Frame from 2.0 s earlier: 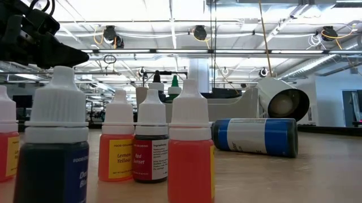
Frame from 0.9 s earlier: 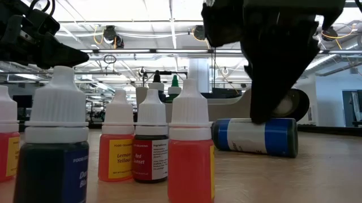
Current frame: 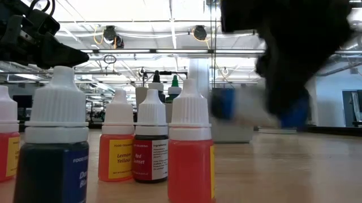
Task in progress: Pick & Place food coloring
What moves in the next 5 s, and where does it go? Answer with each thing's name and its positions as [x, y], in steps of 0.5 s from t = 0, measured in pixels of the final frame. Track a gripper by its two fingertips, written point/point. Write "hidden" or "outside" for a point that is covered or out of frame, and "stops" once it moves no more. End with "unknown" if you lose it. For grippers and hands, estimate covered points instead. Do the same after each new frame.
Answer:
large blue food coloring bottle: [245, 106] [171, 6] [155, 7] [140, 8] [130, 10] [130, 12] [130, 13] [129, 25] [128, 33] stops
robot's left gripper: [90, 59]/[88, 58] [88, 52]/[85, 50] [73, 8]/outside [112, 11]/outside outside outside [132, 0]/outside [133, 4]/outside [132, 9]/[125, 2] [132, 13]/[124, 6] [132, 13]/[124, 7]
robot's right gripper: [264, 126]/[262, 129] [182, 20]/[185, 30] [152, 18]/[157, 21] [132, 24]/[137, 28] [133, 30]/[138, 34] [134, 32]/[139, 36] [134, 32]/[139, 35] [134, 34]/[140, 38] [131, 31]/[143, 39] [172, 12]/[174, 17] [240, 12]/[240, 12]

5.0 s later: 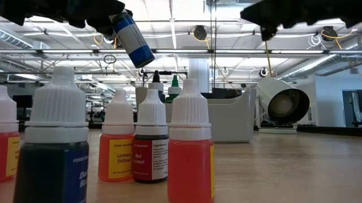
large blue food coloring bottle: [128, 34] [130, 36] [131, 38] [146, 21] [189, 23] [185, 40] [183, 47] [184, 39] [191, 43] [188, 55] [181, 58]
robot's left gripper: [132, 13]/[124, 7] [132, 14]/[125, 7] [134, 19]/[126, 13] [146, 3]/outside [197, 7]/outside [190, 36]/[196, 30] [189, 34]/[196, 27] [183, 24]/[192, 14] [192, 36]/[202, 28] [186, 49]/[198, 44] [183, 44]/[195, 39]
robot's right gripper: [240, 12]/[240, 12] [266, 16]/[266, 16] [274, 29]/[274, 29] [282, 35]/[282, 35] [283, 32]/[283, 32] [283, 33]/[283, 33] [283, 32]/[283, 32] [283, 29]/[283, 29] [284, 23]/[284, 23] stops

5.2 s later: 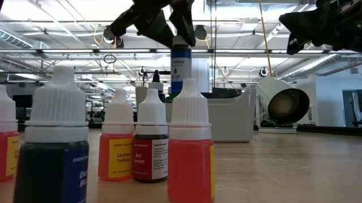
large blue food coloring bottle: [181, 60] [181, 74] [178, 77] [175, 86] [175, 95] [175, 101] stops
robot's left gripper: [183, 49]/[195, 45] [183, 63]/[195, 60] [180, 65]/[192, 63] [178, 74]/[190, 72] [180, 83]/[192, 82] [177, 88]/[189, 87] [176, 94]/[190, 93] [174, 89]/[194, 87] [175, 29]/[190, 21] [100, 6]/[103, 5] [82, 51]/[82, 51]

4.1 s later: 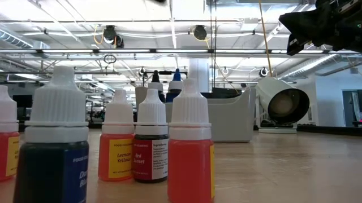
robot's left gripper: [168, 4]/outside [93, 20]/[93, 20] [79, 46]/[79, 46] outside outside [77, 2]/[77, 2] [78, 20]/[78, 20] [82, 44]/[81, 43] [86, 47]/[85, 46] [93, 49]/[92, 48] [96, 57]/[95, 57]
robot's right gripper: [284, 24]/[284, 24] [284, 25]/[284, 25] [283, 27]/[283, 27] [283, 26]/[283, 26] [284, 20]/[284, 20] [284, 19]/[284, 19] [283, 25]/[283, 25] [276, 29]/[276, 29] outside [160, 24]/[160, 24] outside

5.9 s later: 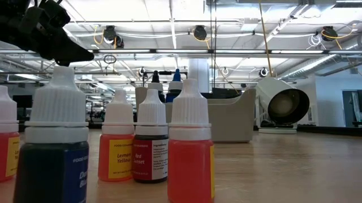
robot's left gripper: [96, 59]/[96, 58] [96, 63]/[96, 62] [97, 63]/[96, 62] [97, 62]/[96, 62] [96, 62]/[96, 62] [96, 63]/[96, 62] [96, 63]/[96, 63] [96, 63]/[96, 63] [96, 63]/[96, 63] [84, 52]/[82, 51] [27, 7]/[23, 3]
robot's right gripper: outside outside outside outside outside outside outside outside outside outside [254, 32]/[254, 32]

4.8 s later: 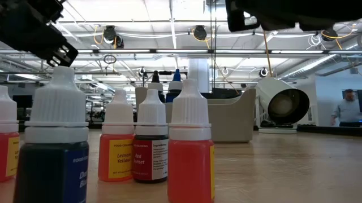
robot's left gripper: [63, 40]/[61, 38] outside outside outside outside outside outside outside outside outside outside
robot's right gripper: [224, 0]/[224, 0] [261, 41]/[261, 41] [254, 10]/[254, 10] outside outside outside outside outside outside outside outside

